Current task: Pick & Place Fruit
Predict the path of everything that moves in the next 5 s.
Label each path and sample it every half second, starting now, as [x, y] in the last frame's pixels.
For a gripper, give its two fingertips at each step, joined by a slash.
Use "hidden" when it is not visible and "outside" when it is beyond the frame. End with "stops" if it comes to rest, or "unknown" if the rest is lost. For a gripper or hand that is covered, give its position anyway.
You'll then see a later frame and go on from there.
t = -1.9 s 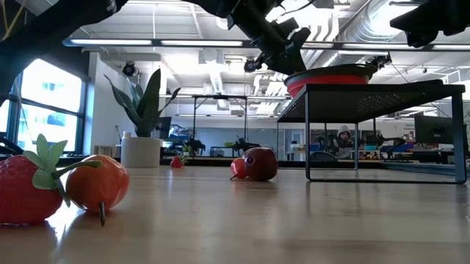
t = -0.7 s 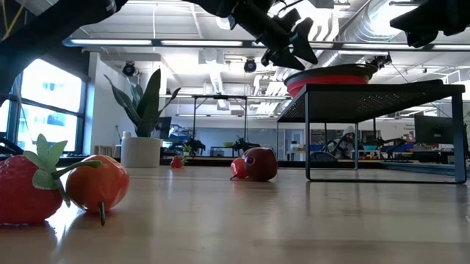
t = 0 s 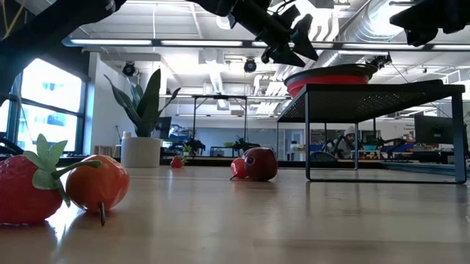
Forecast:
robot's left gripper: [305, 63]/[317, 57] [307, 58]/[319, 52] [310, 47]/[318, 38] [293, 39]/[299, 26] [236, 37]/[241, 27] [230, 41]/[231, 30] [230, 42]/[232, 30] [236, 57]/[240, 44] [251, 73]/[263, 57] [249, 82]/[261, 69] [248, 86]/[262, 74]
robot's right gripper: [392, 20]/[392, 20] [391, 17]/[391, 17] [388, 13]/[388, 13] [387, 8]/[387, 8] [387, 4]/[387, 5] [387, 4]/[387, 4] [387, 4]/[387, 4] [387, 4]/[387, 4] [389, 3]/[389, 3] outside outside

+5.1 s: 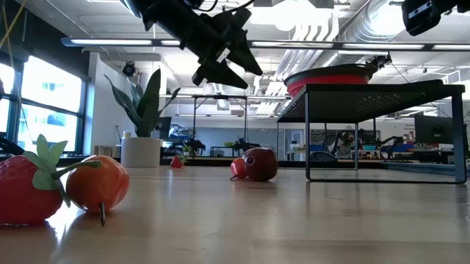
robot's left gripper: [248, 86]/[261, 74] [247, 87]/[260, 75] [249, 83]/[264, 70] [253, 84]/[270, 71] [244, 125]/[261, 119] [244, 140]/[260, 136] [244, 141]/[262, 136] [242, 145]/[266, 136] [240, 162]/[265, 157] [241, 173]/[265, 172] [248, 168]/[273, 166]

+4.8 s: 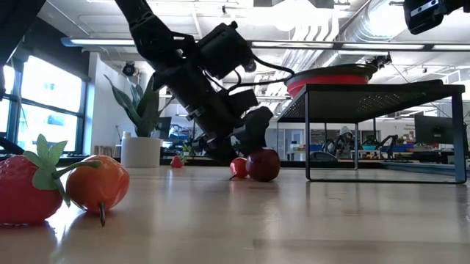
red round fruit: hidden hidden hidden hidden hidden hidden [261, 117] [268, 79] [279, 17] [300, 22] [315, 39]
robot's left gripper: [244, 171]/[269, 170] [249, 167]/[275, 165] [249, 166]/[273, 165] [251, 166]/[271, 164] [253, 166]/[269, 165] [253, 166]/[269, 164] [258, 144]/[272, 141] [255, 90]/[268, 83] [277, 24]/[290, 12] [304, 23]/[317, 11] [316, 43]/[330, 34]

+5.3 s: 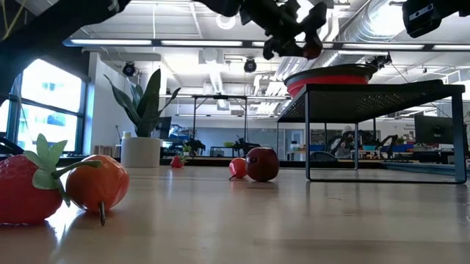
red round fruit: [312, 50] [321, 65] [322, 71] hidden hidden hidden hidden hidden hidden hidden hidden
robot's left gripper: [308, 52]/[322, 45] [316, 68]/[330, 61] [317, 73]/[331, 66] [314, 74]/[335, 63] [312, 78]/[334, 67] [321, 43]/[344, 37] [347, 29]/[371, 16] [350, 24]/[376, 8] [358, 27]/[386, 6] [345, 13]/outside [283, 17]/outside

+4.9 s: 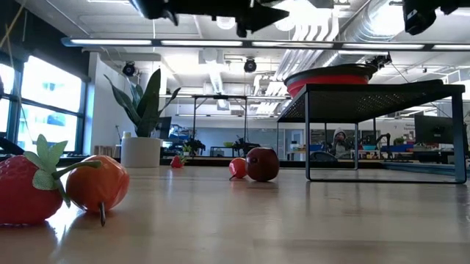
robot's left gripper: [292, 15]/outside [233, 22]/[236, 3] [215, 26]/[215, 8] [202, 14]/outside [181, 7]/outside [151, 24]/[148, 8] [146, 27]/[142, 10] [145, 31]/[141, 15] stops
robot's right gripper: outside outside outside [277, 7]/[277, 8] [257, 69]/[257, 69] [251, 76]/[251, 76] [257, 105]/[257, 105] [251, 113]/[251, 113] [255, 117]/[249, 118] [260, 143]/[254, 139] [258, 156]/[251, 150]

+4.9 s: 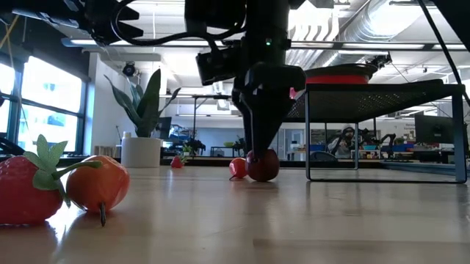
dark red plum: [262, 164] [275, 164] [283, 164] [283, 164] [283, 164] [283, 164] [282, 164] [282, 164] [279, 152] [258, 94] [271, 36]
robot's right gripper: [259, 156]/[252, 150] [267, 175]/[257, 166] [261, 159]/[250, 150] [292, 149]/[273, 143] [283, 153]/[266, 146] [290, 167]/[272, 160] [292, 172]/[274, 164] [288, 171]/[274, 165] [289, 169]/[275, 163] [253, 109]/[247, 109] [262, 28]/[266, 34]

